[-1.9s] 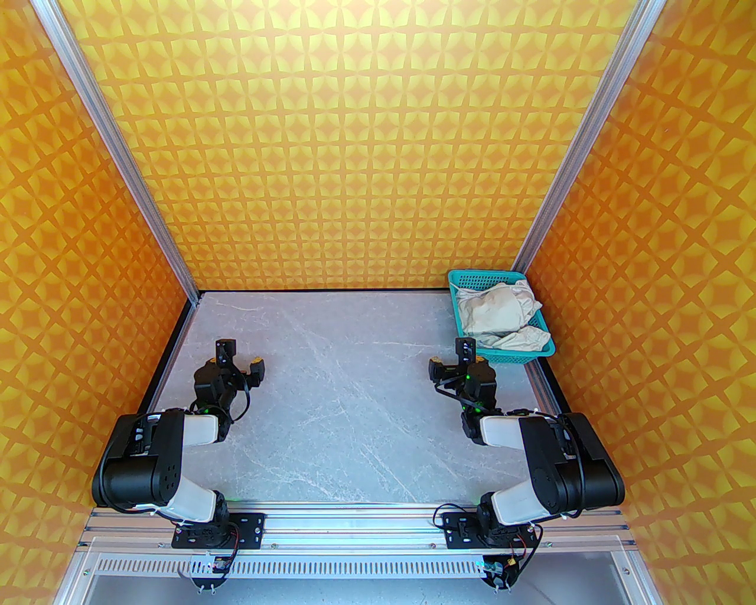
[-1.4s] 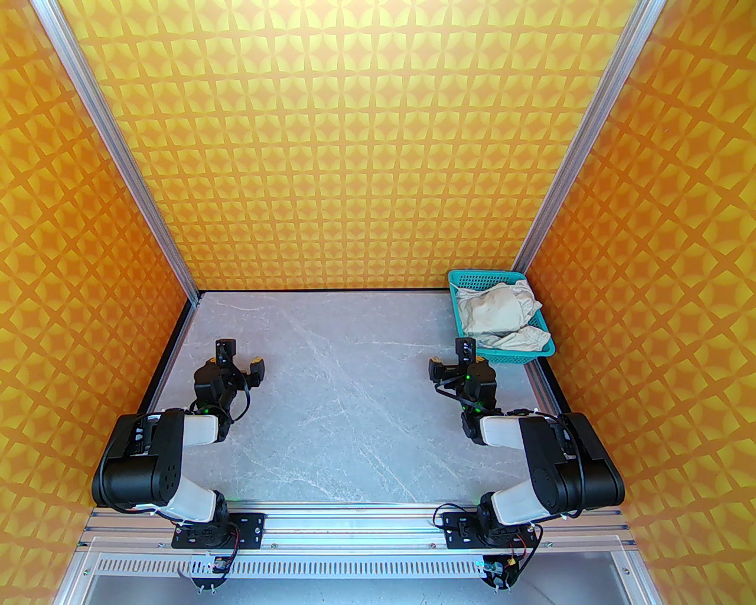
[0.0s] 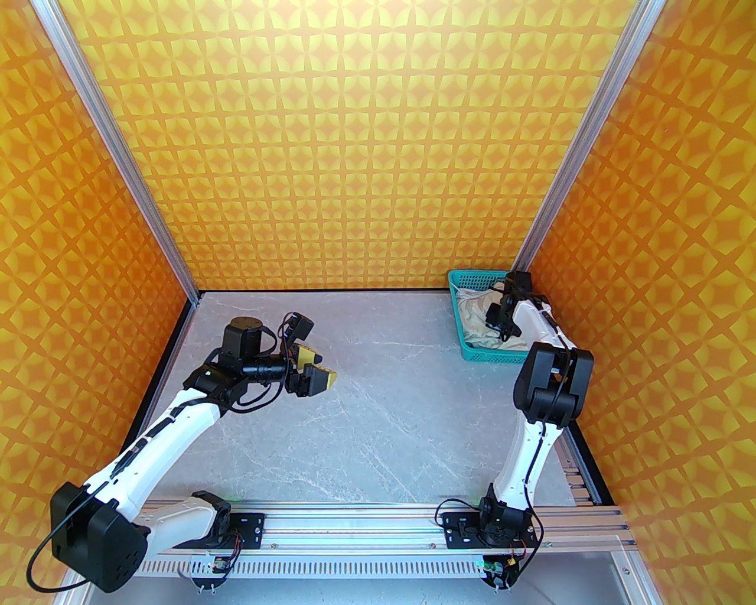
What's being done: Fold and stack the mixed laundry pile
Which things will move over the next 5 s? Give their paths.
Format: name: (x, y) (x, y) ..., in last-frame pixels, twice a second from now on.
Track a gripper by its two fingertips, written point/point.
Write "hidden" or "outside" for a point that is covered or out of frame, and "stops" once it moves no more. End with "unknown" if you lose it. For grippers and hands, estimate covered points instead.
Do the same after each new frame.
beige drawstring shorts: (499, 317) (482, 298) (351, 343) (334, 384) (333, 378) (334, 364) (335, 359) (336, 390) (342, 391) stops
left gripper: (320, 357)/(337, 376) (320, 357)/(337, 376) (314, 352)/(332, 370) (292, 389)/(308, 403) (280, 377)/(295, 388) (277, 340)/(285, 347) (272, 309)/(276, 313) (263, 303)/(267, 309) (281, 344)/(291, 352) (314, 414)/(318, 428) (323, 444)/(323, 460)
right gripper: (494, 320)/(499, 317) (486, 262)/(489, 259) (390, 288)/(392, 284) (386, 358)/(399, 345) (364, 428)/(377, 414) (377, 384)/(385, 375) (395, 342)/(398, 337) (428, 313)/(431, 306) (404, 357)/(412, 348) (401, 386)/(409, 376) (412, 389)/(418, 380)

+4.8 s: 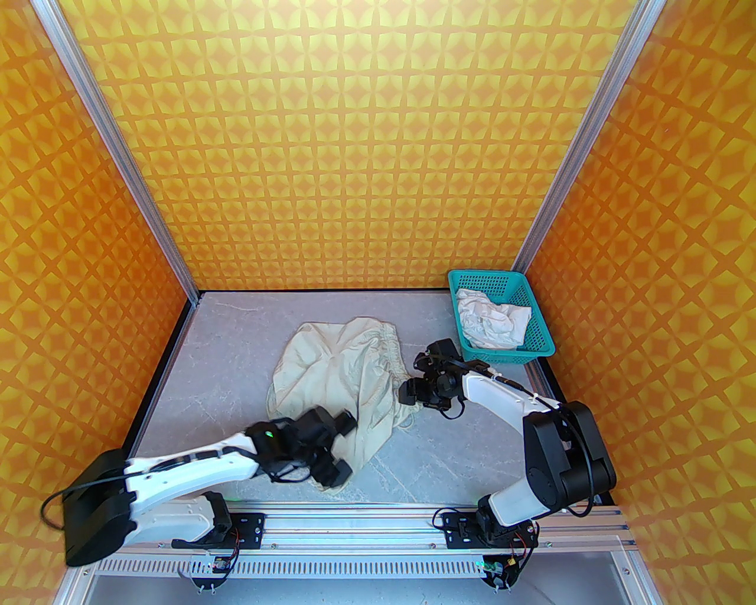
beige drawstring shorts: (344, 391) (347, 384) (351, 376) (354, 369) (357, 381) (360, 393) (361, 400) (353, 387) (348, 377) stops
left gripper: (335, 461)/(335, 479) (304, 419)/(304, 433) (272, 378)/(273, 387) (241, 337)/(242, 342) (256, 347)/(261, 356) (272, 358)/(280, 370) (285, 360)/(292, 369) (286, 340)/(292, 347) (315, 371)/(322, 383) (358, 441)/(356, 453) (354, 442)/(353, 448)
right gripper: (403, 401)/(410, 391) (425, 371)/(430, 362) (448, 341)/(451, 334) (470, 311)/(471, 305) (447, 338)/(451, 330) (424, 364)/(431, 355) (406, 379)/(413, 371) (407, 375)/(415, 367) (416, 381)/(424, 369) (420, 385)/(424, 377) (421, 379)/(424, 374)

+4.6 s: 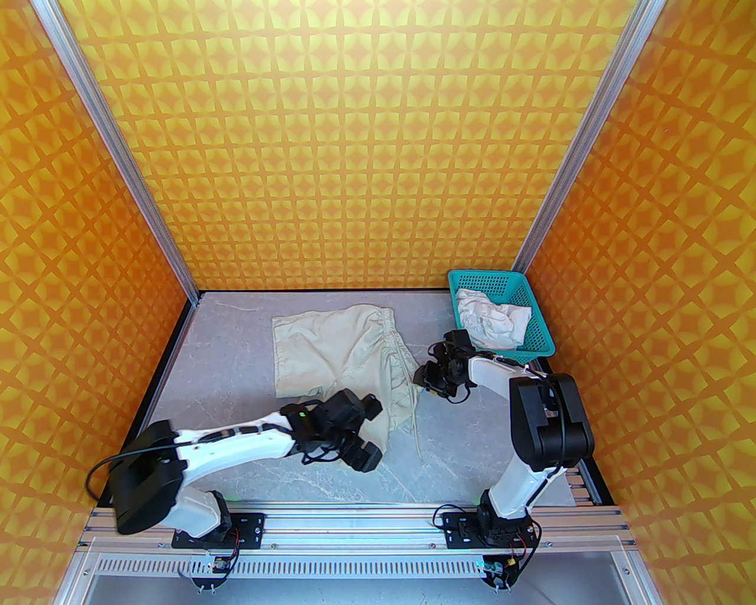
beige drawstring shorts: (347, 377) (347, 373) (363, 376) (351, 316) (331, 270) (344, 370) stops
left gripper: (365, 455)/(360, 467) (351, 438)/(351, 443) (307, 391)/(308, 396) (260, 260)/(261, 265) (235, 250)/(237, 254) (270, 388)/(273, 393) (288, 389)/(293, 398) (290, 381)/(298, 391) (293, 382)/(301, 393) (298, 389)/(305, 400) (299, 392)/(305, 402)
right gripper: (419, 385)/(423, 378) (422, 377)/(424, 373) (433, 351)/(436, 346) (428, 255)/(430, 251) (428, 261)/(431, 255) (419, 402)/(422, 396) (408, 401)/(414, 393) (409, 399)/(416, 390) (404, 395)/(411, 388) (398, 390)/(404, 384) (395, 383)/(402, 377)

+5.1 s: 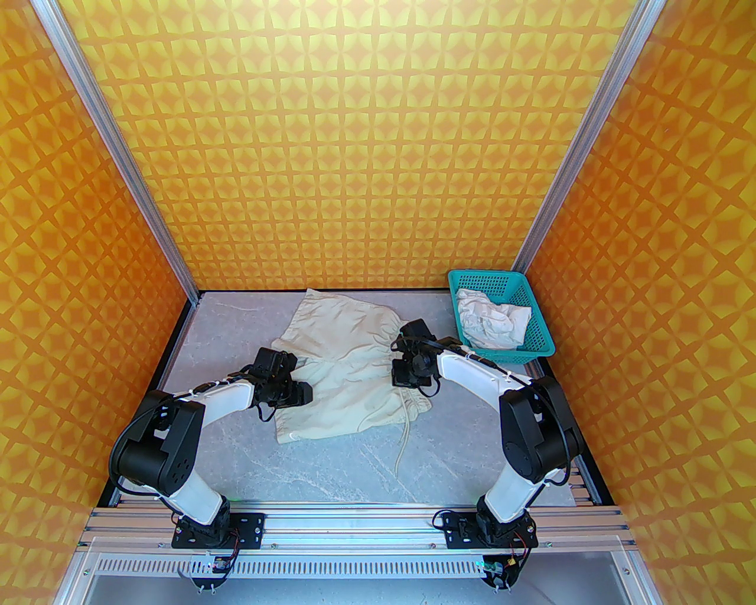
left gripper: (299, 392)/(305, 403) (294, 386)/(303, 399) (284, 392)/(296, 405) (281, 421)/(292, 435) (283, 421)/(287, 427) (276, 406)/(280, 416) (281, 367)/(288, 378) (297, 326)/(306, 335) (308, 312)/(316, 321) (304, 308)/(313, 317) (302, 339)/(315, 352)
right gripper: (395, 382)/(402, 376) (386, 358)/(385, 350) (398, 356)/(393, 345) (420, 401)/(415, 389) (421, 405)/(423, 400) (427, 409)/(429, 400) (414, 393)/(420, 383) (401, 362)/(410, 352) (405, 337)/(412, 329) (409, 329)/(415, 321) (426, 371)/(426, 360)

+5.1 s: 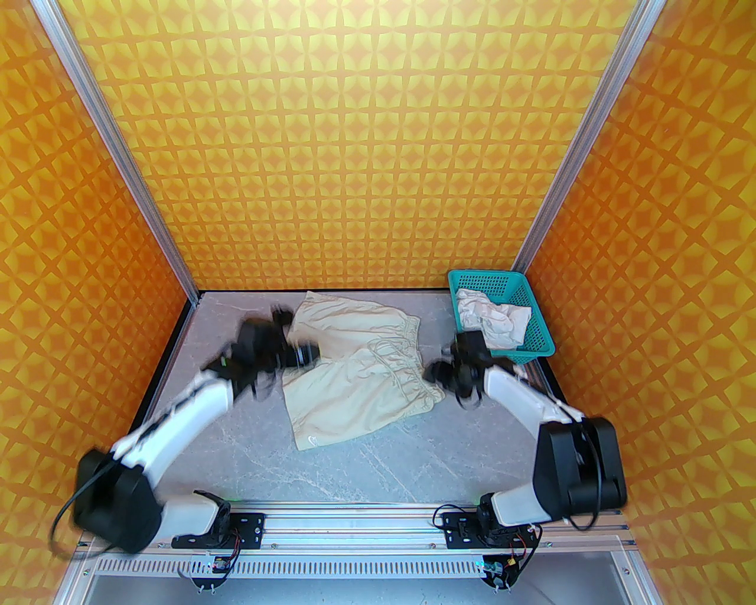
beige drawstring shorts: (354, 369) (354, 369) (354, 369) (354, 369) (354, 369) (354, 369) (355, 371) (356, 367) (354, 352) (351, 339) (352, 338)
left gripper: (301, 347)/(315, 360) (292, 436)/(306, 451) (300, 432)/(315, 448) (300, 432)/(314, 447) (299, 434)/(312, 448) (301, 438)/(308, 446) (299, 435)/(303, 440) (292, 399)/(295, 404) (292, 335)/(295, 339) (300, 289)/(302, 293) (293, 292)/(300, 300)
right gripper: (430, 382)/(429, 370) (451, 412)/(435, 393) (445, 412)/(431, 396) (445, 410)/(433, 395) (441, 405)/(433, 394) (439, 400)/(433, 392) (439, 400)/(438, 395) (442, 388)/(442, 384) (435, 352)/(435, 347) (425, 325)/(425, 320) (422, 324)/(416, 316)

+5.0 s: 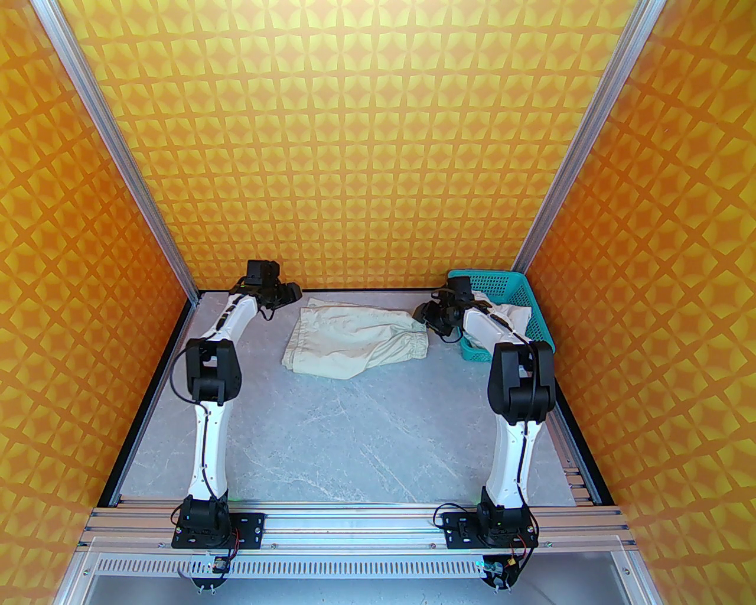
beige drawstring shorts: (352, 338) (353, 338) (359, 341) (365, 344) (368, 343) (370, 343) (371, 343) (371, 345) (359, 356) (359, 356) (344, 363)
left gripper: (293, 292)/(300, 300) (310, 320)/(320, 331) (301, 330)/(308, 339) (305, 314)/(315, 324) (314, 314)/(323, 324) (322, 314)/(331, 324) (333, 333)/(343, 343) (315, 352)/(321, 361) (291, 363)/(298, 371) (320, 338)/(330, 347) (298, 357)/(305, 365)
right gripper: (422, 324)/(416, 316) (400, 337)/(397, 328) (404, 352)/(411, 344) (402, 343)/(408, 334) (402, 334)/(404, 326) (402, 326)/(400, 317) (407, 340)/(408, 332) (407, 354)/(412, 347) (395, 371)/(402, 364) (395, 347)/(403, 338) (385, 353)/(392, 346)

